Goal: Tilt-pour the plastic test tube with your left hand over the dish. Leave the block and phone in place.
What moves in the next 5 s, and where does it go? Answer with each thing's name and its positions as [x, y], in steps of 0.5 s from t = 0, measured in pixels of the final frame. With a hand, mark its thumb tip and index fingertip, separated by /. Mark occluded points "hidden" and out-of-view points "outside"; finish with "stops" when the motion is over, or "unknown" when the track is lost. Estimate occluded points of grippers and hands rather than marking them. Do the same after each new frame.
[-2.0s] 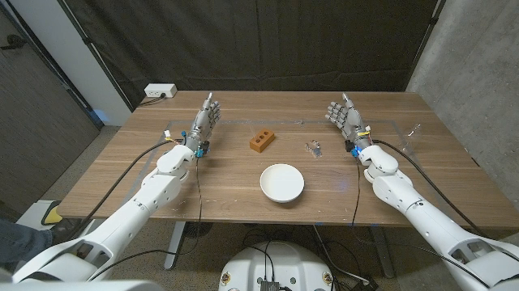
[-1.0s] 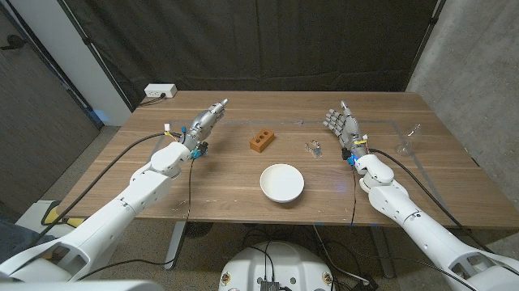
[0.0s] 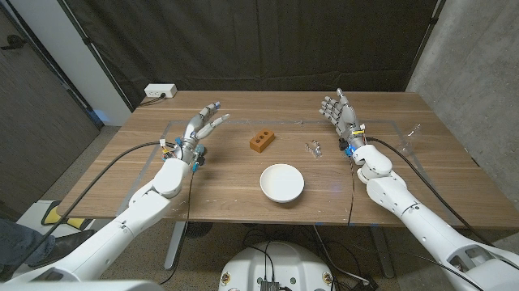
left robot hand: [229, 116]/[219, 103] [235, 122]/[227, 108] [242, 128]/[234, 112] [249, 133]/[242, 116] [251, 135]/[246, 119] [253, 135]/[251, 122] [257, 137]/[255, 126] [256, 137]/[256, 130] [254, 136]/[256, 132] [251, 133]/[253, 130] [250, 131]/[254, 127]

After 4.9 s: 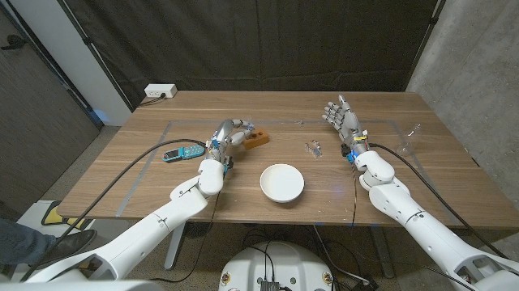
clear plastic test tube: [249, 129] [250, 125] [247, 122] [244, 120] [246, 121] [250, 126] [258, 132] [266, 139] [271, 144] stops
left robot hand: [250, 132]/[254, 128] [250, 129]/[254, 124] [247, 124]/[251, 120] [244, 124]/[248, 121] [246, 126]/[249, 122] [250, 131]/[254, 127] [258, 138]/[262, 133] [266, 144]/[271, 139] [272, 150]/[276, 145] stops
right robot hand: [341, 95]/[328, 103] [342, 95]/[330, 103] [341, 95]/[330, 102] [342, 94]/[330, 101] [346, 94]/[334, 100] stops

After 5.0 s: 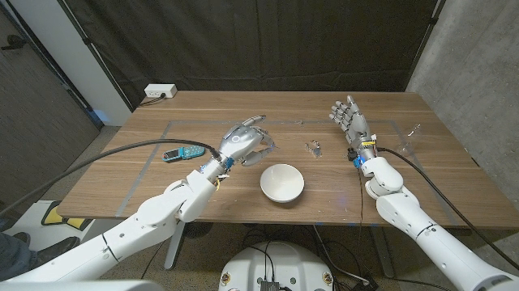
clear plastic test tube: [270, 146] [272, 147] [274, 150] [275, 152] [275, 151] [275, 150] [276, 149] [276, 145] [278, 139] [279, 135] [277, 131]
left robot hand: [270, 150]/[274, 145] [269, 149]/[274, 144] [270, 150]/[276, 145] [271, 150]/[277, 145] [272, 149]/[278, 145] [272, 148]/[279, 144] [272, 147]/[280, 144] [273, 144]/[281, 141] [275, 139]/[282, 135] [276, 138]/[281, 133] [277, 137]/[281, 131]

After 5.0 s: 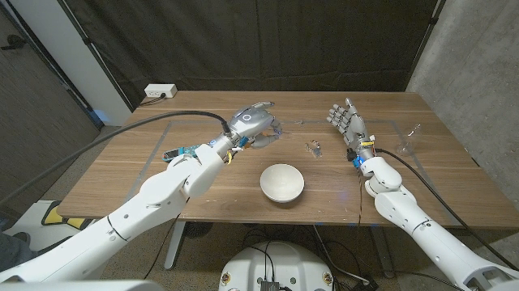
clear plastic test tube: [277, 131] [271, 125] [265, 121] [259, 119] [251, 118] [245, 118] [243, 118] [247, 118] [249, 119] stops
left robot hand: [277, 137]/[281, 131] [270, 130]/[273, 125] [263, 126]/[267, 122] [258, 125]/[262, 121] [251, 124]/[255, 120] [245, 124]/[248, 120] [242, 124]/[246, 120] [245, 123]/[249, 119] stops
right robot hand: [347, 98]/[334, 105] [346, 98]/[334, 104] [346, 98]/[333, 105] [345, 98]/[333, 105] [344, 99]/[331, 106] [341, 99]/[329, 106] [339, 98]/[327, 106] stops

